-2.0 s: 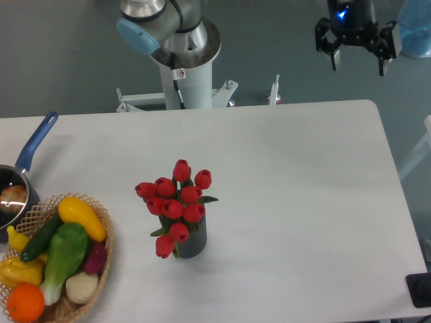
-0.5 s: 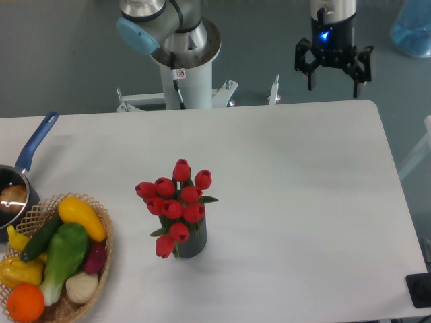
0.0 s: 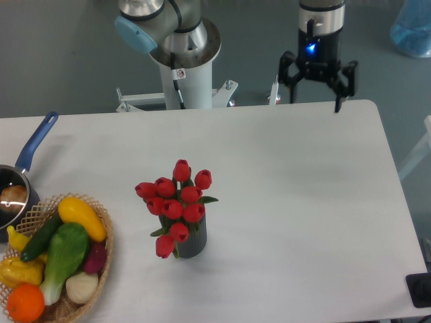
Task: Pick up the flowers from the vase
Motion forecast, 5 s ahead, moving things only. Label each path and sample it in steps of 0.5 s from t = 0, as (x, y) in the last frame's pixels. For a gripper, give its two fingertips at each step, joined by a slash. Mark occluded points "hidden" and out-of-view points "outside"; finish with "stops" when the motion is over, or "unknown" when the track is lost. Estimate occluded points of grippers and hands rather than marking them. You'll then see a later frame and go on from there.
gripper: (336, 108)/(296, 100) (296, 139)/(256, 125) (270, 157)/(233, 139) (237, 183)/(203, 159) (220, 192)/(189, 167) (214, 201)/(182, 174) (211, 208)/(179, 181) (204, 216)/(173, 188) (202, 221)/(171, 192) (200, 229)/(171, 200) (199, 227)/(173, 202)

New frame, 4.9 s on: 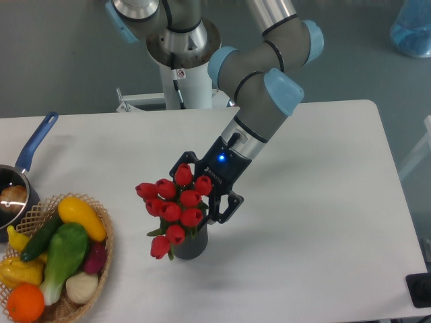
red tulip bouquet: (175, 209) (176, 211) (178, 211) (175, 210) (173, 209) (173, 205) (174, 199) (178, 185) (184, 166) (190, 147) (208, 114)
gripper: (198, 228)/(171, 201) (197, 225)/(175, 204) (195, 223)/(177, 205) (191, 216)/(173, 197) (187, 213)/(176, 201) (189, 212)/(178, 200) (189, 206)/(177, 194) (188, 199)/(176, 188) (192, 187)/(178, 176) (199, 171)/(183, 159) (214, 133)/(196, 121)

